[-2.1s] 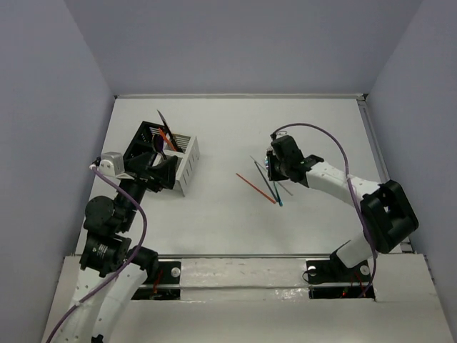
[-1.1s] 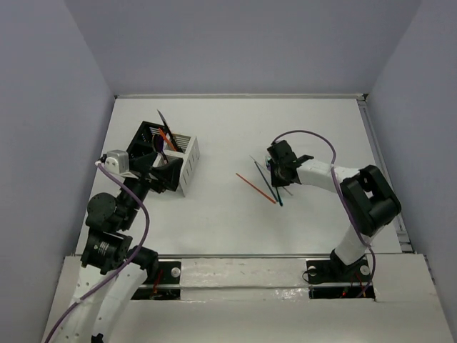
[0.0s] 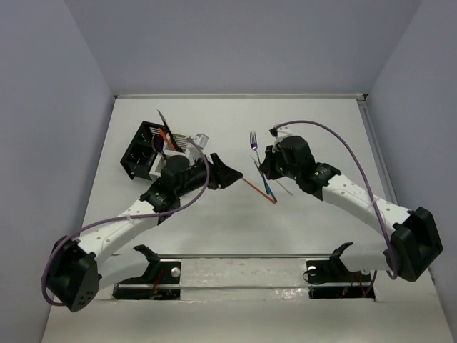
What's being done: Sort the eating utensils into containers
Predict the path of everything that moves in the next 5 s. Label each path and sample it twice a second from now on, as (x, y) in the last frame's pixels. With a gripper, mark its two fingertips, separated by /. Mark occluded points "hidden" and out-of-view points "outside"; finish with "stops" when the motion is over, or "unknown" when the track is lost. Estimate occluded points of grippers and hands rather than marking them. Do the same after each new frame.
iridescent blue-purple fork: (259, 162) (248, 169) (244, 169) (232, 157) (187, 116) (135, 92) hidden hidden (146, 130) hidden (146, 130)
robot's left gripper: (233, 172)/(241, 173) (240, 162)/(247, 162) (246, 158)/(246, 158) (241, 155)/(241, 155) (180, 91)/(180, 91) (125, 86)/(125, 86) (129, 96)/(130, 95) (136, 104)/(141, 101) (126, 99)/(143, 87) (174, 102)/(193, 101) (184, 148)/(203, 156)
robot's right gripper: (259, 168)/(259, 168) (247, 176)/(247, 176) (243, 177)/(243, 177) (238, 180)/(250, 175) (246, 182)/(258, 176) (247, 184)/(259, 178) (247, 183)/(258, 177) (248, 182)/(261, 176) (256, 177)/(267, 174) (290, 163)/(301, 164) (287, 163)/(299, 162)

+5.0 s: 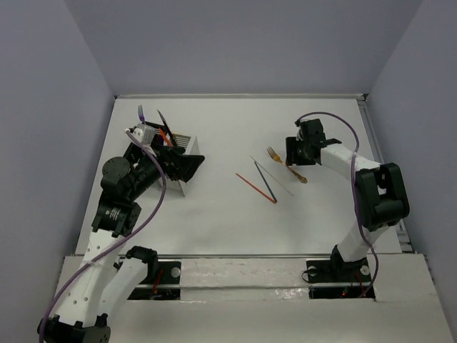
gold fork: (286, 164) (286, 164) (286, 164) (282, 158) (258, 164) (247, 170) (244, 169) (225, 141) (141, 89) (126, 106) (134, 115)
robot's left gripper: (184, 148)/(203, 156) (192, 154)/(208, 162) (196, 158)/(211, 164) (208, 160)/(220, 162) (233, 165)/(245, 165) (237, 159)/(246, 158) (245, 156)/(245, 156) (222, 126)/(223, 126) (132, 74)/(133, 74) (118, 98)/(119, 97) (126, 100)/(126, 100)
robot's right gripper: (287, 163)/(299, 162) (285, 170)/(295, 169) (285, 168)/(286, 168) (284, 161)/(284, 161) (251, 172)/(251, 172) (246, 173)/(246, 173) (243, 175)/(243, 175) (241, 180)/(254, 173) (247, 187)/(259, 180) stops

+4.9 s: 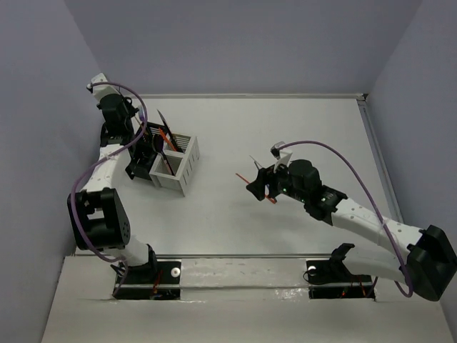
gold fork: (132, 114) (141, 121) (144, 125) (146, 128) stops
orange chopstick: (256, 188) (256, 188) (256, 188) (256, 188) (255, 188) (254, 188) (253, 188) (247, 187) (234, 184) (233, 184) (219, 164)
robot's left gripper: (123, 99)/(124, 99) (132, 103)/(135, 101) (122, 99)/(141, 87) (160, 124)/(180, 122) (176, 164)/(193, 164) (180, 173)/(197, 175) (186, 179)/(200, 179) (191, 177)/(200, 177) (217, 183)/(227, 182) (223, 174)/(232, 172) (232, 168)/(232, 168)
robot's right gripper: (246, 187)/(258, 180) (245, 188)/(257, 180) (248, 189)/(257, 185) (258, 191)/(264, 189) (259, 191)/(264, 189) (259, 195)/(264, 193) (256, 195)/(257, 195) (251, 194)/(251, 194) (237, 193)/(237, 193) stops

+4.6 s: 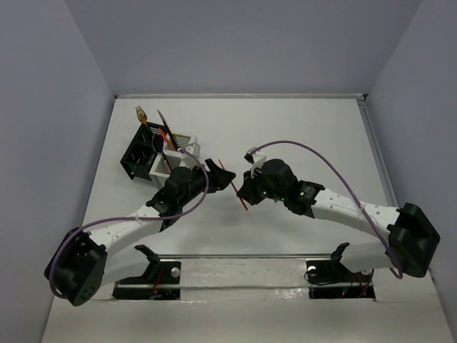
orange chopstick: (233, 184) (217, 161) (204, 141) hidden hidden hidden (139, 151) hidden hidden (139, 151) (139, 151)
dark blue chopstick: (266, 182) (266, 182) (266, 182) (266, 182) (266, 182) (266, 182) (266, 182) (261, 181) (250, 180) (239, 178) (233, 178)
robot's left gripper: (225, 174)/(234, 173) (231, 166)/(231, 166) (180, 118)/(181, 118) (107, 116)/(108, 115) (115, 122)/(116, 122) (112, 131)/(134, 118) (148, 118)/(170, 112) (181, 160)/(198, 161) (188, 173)/(203, 173) (207, 179)/(217, 180) (219, 180)/(232, 180)
robot's right gripper: (236, 194)/(236, 194) (234, 194)/(237, 192) (241, 198)/(251, 190) (246, 198)/(258, 191) (248, 196)/(260, 189) (253, 193)/(265, 188) (267, 194)/(279, 193) (266, 193)/(272, 192) (261, 192)/(261, 192) (246, 192)/(246, 192) (235, 194)/(235, 194)

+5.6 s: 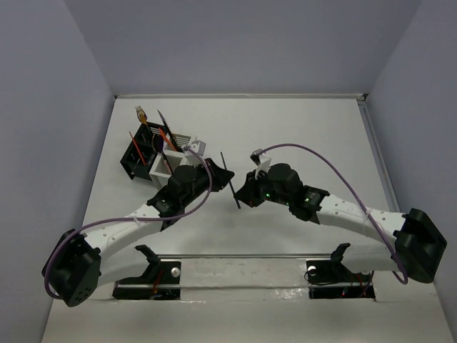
dark blue chopstick: (230, 180) (211, 158) hidden hidden hidden hidden hidden hidden hidden (138, 149) (138, 149)
white chopstick: hidden hidden (271, 176) (271, 176) (271, 176) (271, 176) (271, 176) (270, 176) (269, 176) (262, 171) (238, 159)
robot's left gripper: (231, 171)/(232, 171) (220, 154)/(221, 154) (139, 107)/(140, 107) (119, 117)/(119, 117) (120, 127)/(125, 124) (122, 122)/(138, 114) (170, 113)/(192, 114) (186, 119)/(206, 124) (191, 121)/(209, 125) (209, 129)/(224, 133) (222, 144)/(235, 146)
robot's right gripper: (234, 196)/(234, 196) (228, 199)/(239, 191) (232, 202)/(244, 193) (235, 204)/(248, 195) (236, 203)/(249, 194) (253, 192)/(269, 188) (277, 179)/(292, 179) (275, 187)/(287, 186) (275, 186)/(276, 186) (264, 179)/(264, 179) (238, 177)/(238, 177)

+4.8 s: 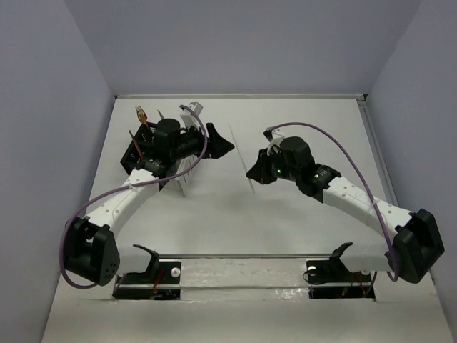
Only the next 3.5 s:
white chopstick: (242, 159) (231, 160) (214, 153) (159, 125) (133, 124) (134, 140) (135, 149) (136, 160)
robot's left gripper: (220, 143)/(233, 145) (227, 145)/(230, 145) (224, 142)/(224, 142) (151, 102)/(152, 102) (114, 107)/(115, 107) (114, 119)/(115, 118) (112, 124)/(128, 114) (114, 107)/(141, 98)
robot's right gripper: (246, 174)/(246, 174) (233, 178)/(233, 178) (228, 180)/(239, 175) (239, 186)/(252, 180) (245, 188)/(260, 182) (248, 187)/(263, 181) (248, 186)/(264, 180) (261, 175)/(278, 167)

